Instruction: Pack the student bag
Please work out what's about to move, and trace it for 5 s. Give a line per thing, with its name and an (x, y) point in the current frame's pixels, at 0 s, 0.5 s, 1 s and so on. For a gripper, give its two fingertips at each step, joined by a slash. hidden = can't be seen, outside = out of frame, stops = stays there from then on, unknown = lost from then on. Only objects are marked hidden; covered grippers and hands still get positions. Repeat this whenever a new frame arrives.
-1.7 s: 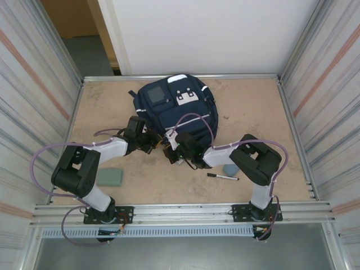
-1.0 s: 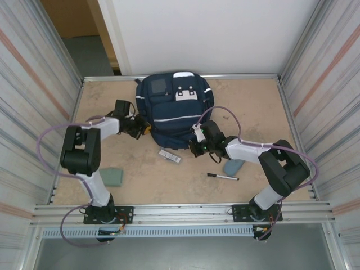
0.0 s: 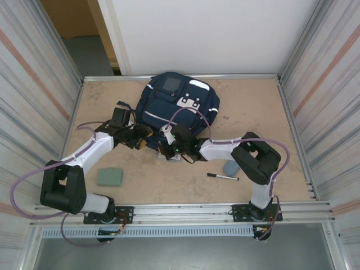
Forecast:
navy backpack: (175, 109) (174, 110) (172, 111) (172, 112) (172, 113) (172, 113) (172, 113) (171, 112) (169, 111) (167, 111) (166, 112)
left gripper: (152, 133)/(145, 145) (149, 135)/(143, 143) (145, 137)/(142, 142) (145, 135)/(142, 139) (150, 126)/(142, 135) (155, 121)/(145, 132) (160, 123)/(150, 133) (158, 121)/(151, 128) (153, 115)/(150, 119) (151, 113)/(149, 115) (150, 113)/(148, 115)
right gripper: (159, 150)/(160, 147) (174, 146)/(174, 142) (189, 141)/(189, 138) (201, 136)/(201, 132) (209, 130)/(208, 123) (215, 128)/(215, 118) (220, 130)/(222, 119) (208, 133)/(209, 124) (197, 128)/(196, 122) (190, 127)/(187, 122) (190, 129)/(188, 124)

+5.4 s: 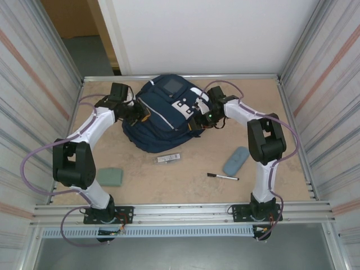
navy backpack: (166, 113) (166, 115) (165, 115) (165, 116) (166, 117) (170, 116) (175, 114) (180, 114) stops
left gripper: (150, 114)/(148, 116) (150, 114)/(148, 116) (149, 114)/(147, 116) (148, 114)/(147, 116) (148, 114)/(146, 116) (150, 113)/(149, 115) (155, 113)/(153, 115) (157, 111)/(155, 115) (161, 124)/(158, 128) (164, 136)/(160, 140) (159, 140)/(155, 144)
right gripper: (190, 129)/(189, 125) (185, 134)/(183, 130) (190, 134)/(188, 130) (191, 131)/(190, 126) (183, 140)/(181, 136) (173, 144)/(171, 140) (164, 147)/(163, 143) (162, 148)/(161, 144) (182, 139)/(180, 132) (177, 141)/(175, 136) (167, 142)/(165, 138)

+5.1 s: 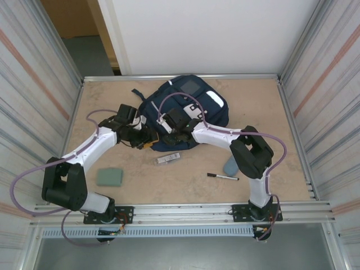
navy backpack: (182, 114) (183, 113) (183, 113) (182, 113) (182, 113) (182, 113) (183, 113) (183, 115) (175, 114) stops
small clear case with white label: (168, 159) (168, 159) (168, 159) (168, 159) (168, 159) (168, 159) (168, 159) (169, 161) (169, 164) (171, 166) (172, 167)
left gripper: (158, 140)/(154, 144) (161, 129)/(161, 134) (176, 133)/(174, 138) (181, 135)/(179, 140) (181, 133)/(180, 138) (177, 134)/(175, 138) (168, 131)/(167, 136) (163, 132)/(163, 136) (172, 137)/(171, 141) (176, 139)/(175, 142) (175, 138)/(175, 141)
right gripper: (165, 142)/(163, 138) (166, 133)/(166, 128) (178, 123)/(175, 119) (180, 123)/(178, 119) (181, 123)/(178, 119) (181, 123)/(178, 119) (178, 123)/(175, 118) (184, 126)/(181, 122) (187, 125)/(184, 121) (190, 139)/(187, 136) (179, 140)/(178, 137)

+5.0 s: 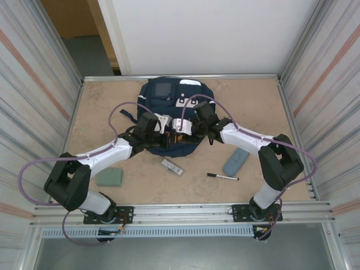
navy backpack: (175, 115) (175, 116) (179, 116) (184, 120) stops
left gripper: (175, 138)/(175, 141) (170, 134)/(170, 138) (164, 134)/(164, 138) (172, 134)/(172, 138) (155, 125)/(155, 129) (151, 128)/(152, 133) (148, 130)/(149, 136) (166, 137)/(166, 143) (174, 131)/(174, 137) (175, 132)/(166, 140) (173, 131)/(166, 138)
right gripper: (179, 140)/(178, 137) (180, 137)/(179, 134) (187, 140)/(187, 136) (178, 142)/(178, 139) (179, 146)/(179, 143) (177, 148)/(176, 145) (174, 150)/(173, 147) (184, 140)/(182, 136) (201, 130)/(200, 123) (212, 130)/(212, 121) (216, 129)/(217, 120)

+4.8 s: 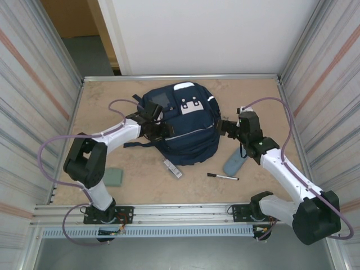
navy backpack: (182, 122) (182, 121) (183, 120) (183, 119) (179, 118) (175, 117) stops
blue glasses case: (236, 161) (236, 161) (236, 161) (236, 161) (236, 161) (236, 161) (236, 161) (233, 160) (228, 148) (226, 141) (224, 140)
left gripper: (173, 132)/(165, 139) (173, 129)/(166, 136) (174, 127)/(167, 134) (174, 125)/(168, 131) (165, 114)/(163, 119) (158, 107)/(158, 112) (154, 119)/(155, 126) (156, 129)/(157, 136) (163, 127)/(165, 134) (165, 126)/(165, 132) (163, 128)/(161, 132)
right gripper: (218, 130)/(219, 121) (214, 127)/(215, 119) (210, 124)/(211, 118) (206, 121)/(208, 116) (201, 120)/(202, 115) (202, 124)/(203, 117) (224, 148)/(235, 144) (221, 158)/(240, 165) (217, 150)/(232, 155) (215, 144)/(228, 148) (213, 143)/(227, 148)

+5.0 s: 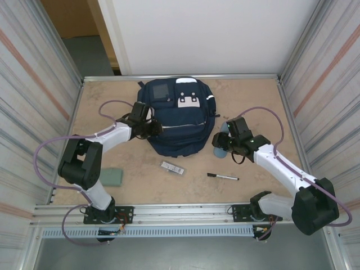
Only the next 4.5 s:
blue glasses case: (224, 140) (215, 139) (211, 139) (207, 141) (204, 119) (198, 118) hidden hidden hidden (184, 122)
left gripper: (163, 128)/(161, 132) (167, 116)/(166, 119) (171, 109)/(169, 112) (174, 108)/(173, 111) (176, 108)/(174, 111) (177, 110)/(176, 113) (180, 114)/(178, 119) (184, 121)/(182, 129) (186, 123)/(182, 129) (184, 116)/(181, 121)
right gripper: (213, 143)/(227, 148) (204, 138)/(219, 149) (201, 134)/(214, 151) (199, 134)/(210, 154) (200, 113)/(205, 130) (198, 112)/(200, 128) (195, 111)/(195, 126) (194, 113)/(190, 126) (191, 116)/(188, 128) (189, 115)/(188, 129)

